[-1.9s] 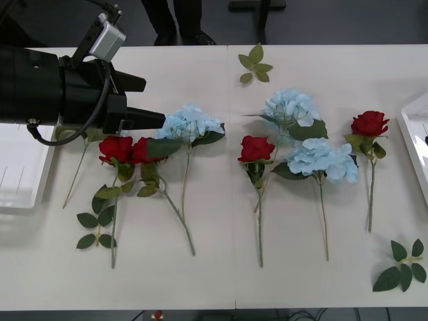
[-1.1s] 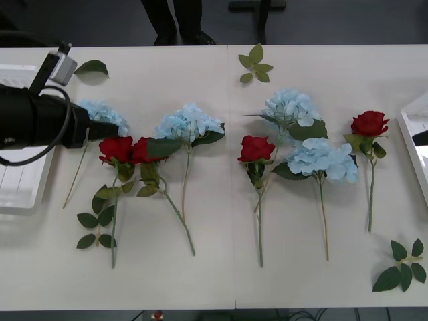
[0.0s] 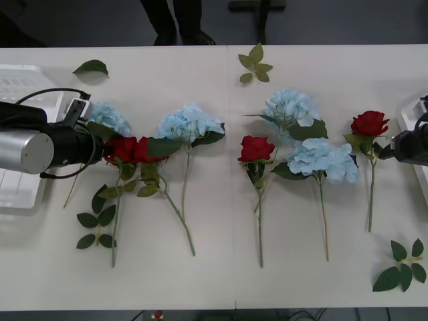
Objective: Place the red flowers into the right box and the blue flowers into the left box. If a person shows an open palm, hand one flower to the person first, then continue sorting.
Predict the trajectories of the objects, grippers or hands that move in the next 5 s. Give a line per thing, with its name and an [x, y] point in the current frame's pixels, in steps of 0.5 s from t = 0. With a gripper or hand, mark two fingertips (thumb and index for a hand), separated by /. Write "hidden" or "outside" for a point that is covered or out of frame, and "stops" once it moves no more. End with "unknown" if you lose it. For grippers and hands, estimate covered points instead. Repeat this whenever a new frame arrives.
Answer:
blue hydrangea: [94, 139] [94, 138] [88, 136] [89, 121] [54, 88] hidden [5, 124] [5, 128] stops
red rose: [369, 154] [369, 154] [369, 154] [369, 154] [370, 153] [397, 131] hidden hidden hidden hidden hidden
robot's left gripper: [111, 149]/[81, 140] [102, 148]/[72, 140] [85, 151]/[68, 147] [93, 156]/[93, 156] [47, 102]/[46, 102] outside outside outside [74, 124]/[41, 117] [121, 186]/[90, 175] [129, 181]/[103, 173]
robot's right gripper: [384, 155]/[424, 161] [366, 162]/[403, 168] [358, 168]/[392, 173] [366, 168]/[383, 171] [372, 170]/[372, 171] [399, 150]/[399, 150] outside outside outside outside [408, 149]/outside

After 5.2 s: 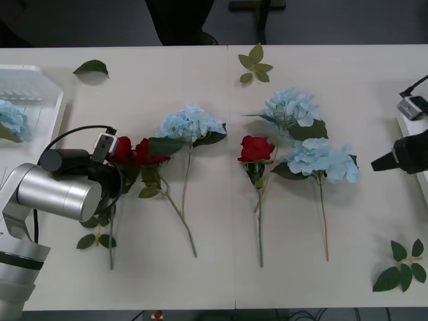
red rose: [116, 183] [114, 180] [112, 148] [112, 138] stops
blue hydrangea: [319, 177] [319, 177] [319, 177] [319, 177] [319, 177] [319, 177] [319, 177] [327, 168] [352, 120] [369, 42] [349, 6]
hand on the right: outside outside [263, 84]/[243, 110] [259, 104]/[237, 127] [260, 103]/[239, 126] [260, 102]/[239, 125] [261, 101]/[239, 124] [259, 101]/[238, 124] [256, 101]/[236, 124] [253, 98]/[237, 122] [275, 68]/[276, 84]
robot's left gripper: [119, 177]/[105, 173] [114, 174]/[114, 174] [115, 145]/[114, 145] [114, 136]/[113, 136] stops
robot's right gripper: [378, 165]/[411, 157] [330, 191]/[363, 184] [314, 201]/[347, 194] [313, 205]/[346, 197] [308, 211]/[342, 201] [307, 211]/[341, 202] [313, 209]/[332, 204] [324, 205]/[324, 205] [366, 166]/[367, 166] [362, 65]/[362, 65] outside

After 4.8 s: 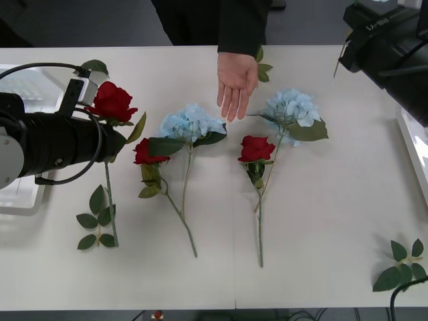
red rose: [112, 138] [112, 138] [112, 138] [117, 137] [152, 126] [216, 106] [250, 75] [261, 60] stops
blue hydrangea: [361, 7] [332, 5] [332, 7] hidden hidden hidden hidden hidden hidden hidden hidden
hand on the right: [250, 94]/[240, 118] [312, 30]/[330, 32] [328, 22]/[338, 27] outside outside outside outside outside outside outside outside
robot's left gripper: [113, 135]/[113, 135] [113, 135]/[113, 135] [113, 135]/[113, 135] [113, 135]/[113, 135] [143, 126]/[143, 126] [226, 104]/[226, 104] [252, 72]/[251, 72] [263, 48]/[262, 48] [263, 48]/[262, 48] [264, 48]/[263, 48] [267, 48]/[259, 49]
robot's right gripper: [350, 5]/[351, 5] outside outside [306, 19]/outside [323, 73]/[359, 55] [322, 135]/[345, 125] [315, 178]/[326, 161] [285, 171]/[291, 158] [262, 166]/[270, 155] [260, 164]/[262, 161] [260, 162]/[260, 162]

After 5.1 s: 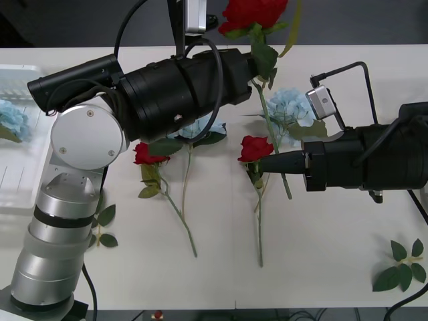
red rose: [264, 59] [294, 54] [343, 13] [335, 3] hidden hidden hidden hidden hidden hidden hidden
hand on the left: outside [186, 64]/[195, 68] [190, 123]/[213, 145] [191, 130]/[214, 152] [185, 127]/[209, 150] outside outside outside outside outside outside
robot's left gripper: [268, 56]/[254, 56] [206, 100]/[182, 94] [160, 127]/[134, 119] [160, 127]/[134, 119] [160, 127]/[134, 119] [163, 126]/[138, 119] [163, 126]/[138, 119] [163, 126]/[138, 119] [160, 126]/[133, 119] [132, 160]/[99, 159] [150, 178]/[113, 185]
robot's right gripper: [260, 162]/[260, 162] [285, 151]/[285, 151] [321, 73]/[321, 72] [318, 15]/[319, 15] outside outside outside [260, 11]/outside [298, 93]/[325, 73] [316, 132]/[347, 139] [303, 140]/[341, 149]

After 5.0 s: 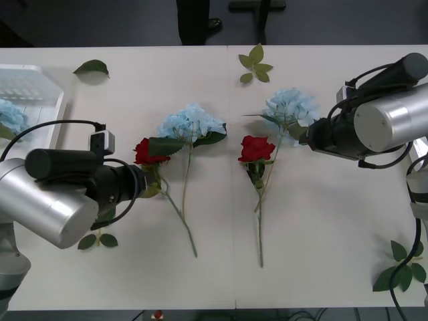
red rose: [159, 182] [159, 182] [159, 182] [159, 183] [142, 183] [124, 166] [160, 130] [219, 107] [232, 92] [246, 76] [251, 70]
blue hydrangea: [287, 131] [287, 131] [287, 131] [289, 132] [299, 131] [326, 127] [347, 125] [348, 131] stops
robot's left gripper: [150, 178]/[113, 185] [174, 166]/[139, 172] [178, 163]/[144, 166] [167, 161]/[154, 161] [156, 166]/[152, 166] [119, 146]/[114, 146] [173, 106]/[169, 105] [245, 90]/[241, 89] [271, 63]/[270, 63] [266, 50]/[265, 50] [266, 50]/[265, 50]
robot's right gripper: [303, 140]/[341, 149] [283, 145]/[319, 151] [270, 154]/[306, 159] [278, 157]/[294, 160] [286, 158]/[287, 158] [329, 151]/[329, 151] [333, 140]/[354, 145] [325, 127]/[364, 129] [319, 138]/[348, 123] [305, 146]/[313, 126] [262, 153]/[268, 133]

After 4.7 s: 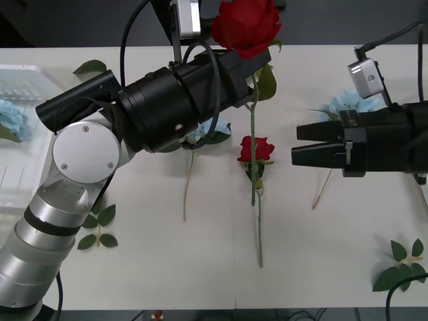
red rose: [251, 70] [251, 70] [252, 69] [257, 66] [261, 62] [326, 62] [408, 63] hidden hidden [423, 132] hidden
robot's left gripper: [266, 50]/[265, 50] [266, 50]/[265, 50] [266, 50]/[265, 50] [266, 50]/[265, 50] [263, 55]/[237, 55] [206, 93]/[186, 86] [140, 136]/[117, 123] [155, 168]/[126, 151] [187, 190]/[156, 176] [213, 175]/[183, 162] [217, 158]/[187, 145]
robot's right gripper: [291, 152]/[295, 132] [255, 159]/[262, 140] [239, 157]/[244, 148] [238, 151]/[239, 151] [240, 146]/[240, 146] [314, 139]/[314, 139] [419, 135]/[419, 135] outside outside outside outside

